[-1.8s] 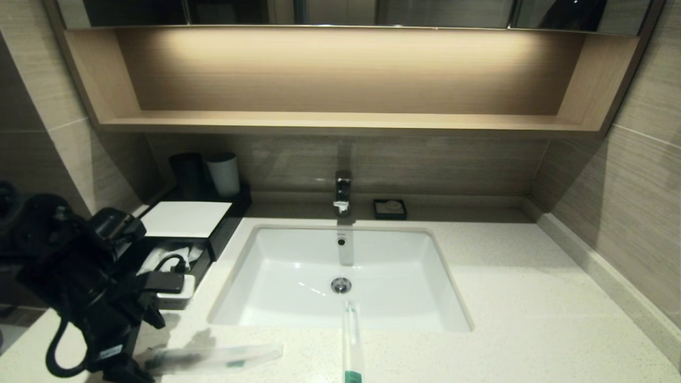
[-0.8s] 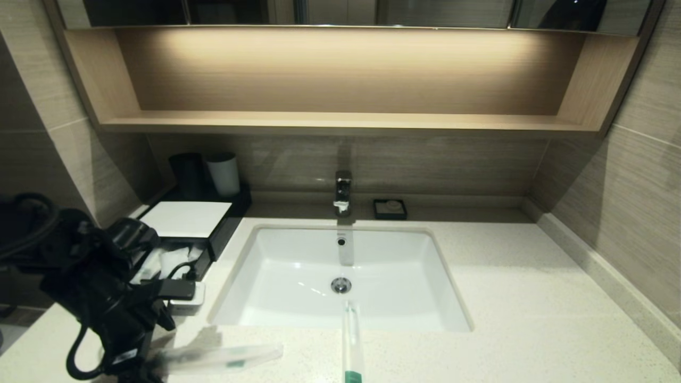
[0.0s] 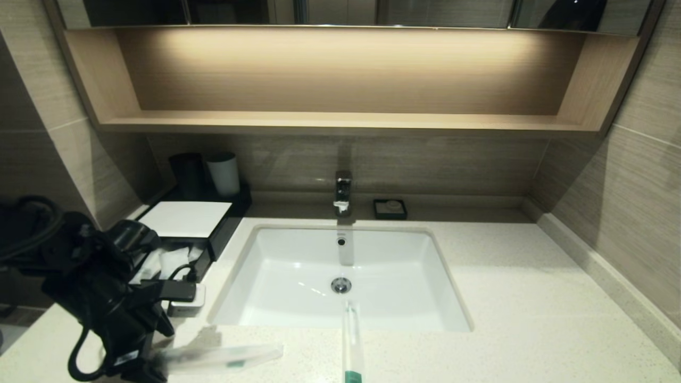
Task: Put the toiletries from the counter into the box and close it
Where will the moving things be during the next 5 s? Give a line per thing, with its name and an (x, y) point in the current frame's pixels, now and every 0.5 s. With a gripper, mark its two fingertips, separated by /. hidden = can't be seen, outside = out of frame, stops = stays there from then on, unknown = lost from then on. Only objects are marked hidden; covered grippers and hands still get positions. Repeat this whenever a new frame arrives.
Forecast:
translucent wrapped toiletry packet: (213, 360) (213, 362) (211, 360) (211, 338) (212, 310) (195, 276) (152, 266) (108, 256) (79, 260) (75, 268) (86, 272)
robot's left gripper: (170, 335)/outside (165, 355)/(164, 358) (163, 355)/(162, 358) (158, 338)/(158, 342) (151, 327)/(152, 329) (143, 306)/(145, 307) (111, 287)/(114, 287) (64, 282)/(68, 282) (28, 286)/(33, 286) (26, 293)/(31, 293) (44, 290)/(49, 290)

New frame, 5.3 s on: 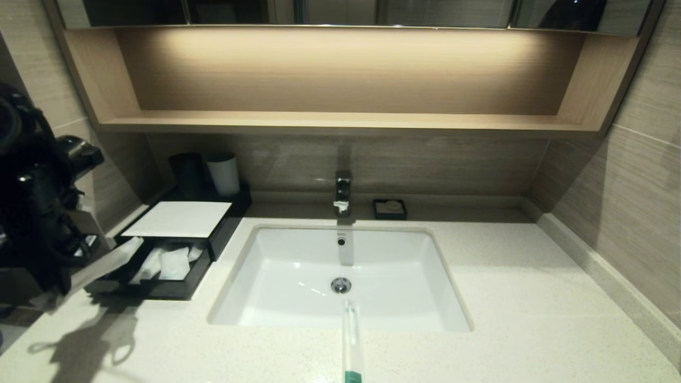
translucent wrapped toiletry packet: (94, 272) (104, 272) (114, 271) (123, 270) (127, 270) (131, 269) (135, 269) (140, 269) (144, 268) stops
robot's left gripper: (55, 292)/(60, 291) (71, 287)/(76, 287) (86, 286)/(90, 286) (96, 285)/(100, 285) (104, 284)/(108, 283) (113, 279)/(117, 279) (121, 276)/(124, 276) (125, 275)/(128, 275) (131, 272)/(134, 272) (136, 267)/(139, 267) (138, 261)/(142, 261)

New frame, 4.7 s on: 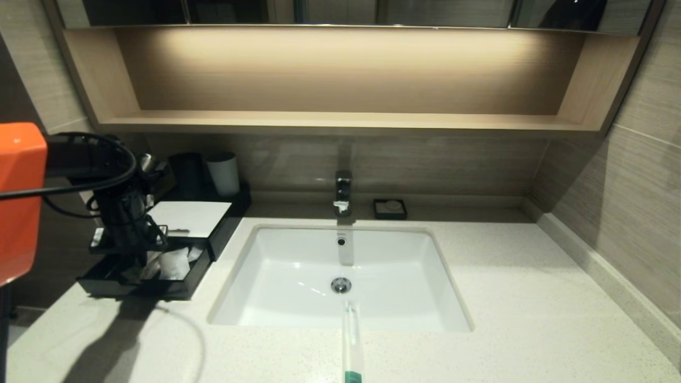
robot's left gripper: (137, 265)/(140, 265) (138, 261)/(142, 261) (128, 259)/(153, 258) (114, 253)/(161, 250) (109, 238)/(152, 236) (138, 240)/(140, 240) (195, 264)/(197, 264) (237, 295)/(239, 295) (271, 318)/(273, 318) (282, 338)/(284, 337) (301, 331)/(303, 331)

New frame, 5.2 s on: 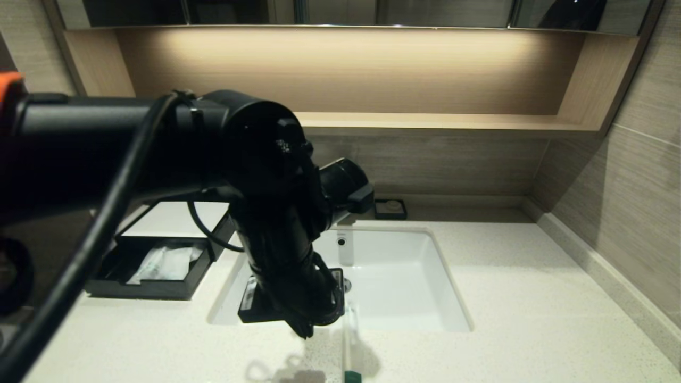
robot's left gripper: (306, 330)/(308, 330) (313, 331)/(315, 331) (321, 328)/(322, 328) (320, 334)/(322, 334) (334, 345)/(336, 345) (340, 354)/(342, 355) (350, 364)/(352, 364) (353, 369)/(355, 369) (337, 365)/(375, 369) (325, 366)/(386, 373) (321, 368)/(390, 376)

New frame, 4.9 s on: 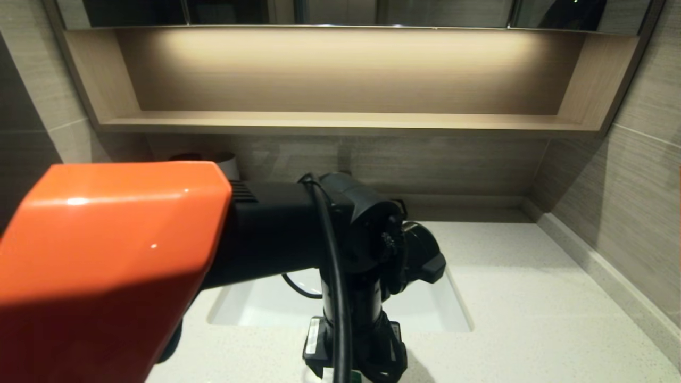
robot's left gripper: (322, 368)/(389, 376) (319, 366)/(389, 374) (316, 366)/(387, 373) (315, 366)/(386, 374) (315, 369)/(385, 377) (315, 371)/(385, 381) (312, 372)/outside stops

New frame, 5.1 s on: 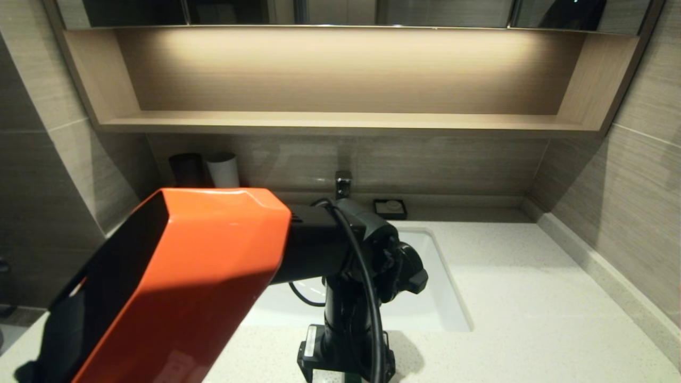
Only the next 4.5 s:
wrapped toothbrush with green label: (352, 350) (352, 350) (352, 350) (352, 350) (352, 350) (352, 350) hidden hidden hidden (334, 322)
robot's left gripper: (311, 374)/outside (311, 374)/outside (312, 373)/(378, 382) (312, 374)/(377, 382) (312, 375)/(378, 382) (317, 376)/(374, 382) (343, 379)/(346, 379) (343, 378)/(345, 378) (347, 368)/(349, 369) (335, 349)/(337, 350)

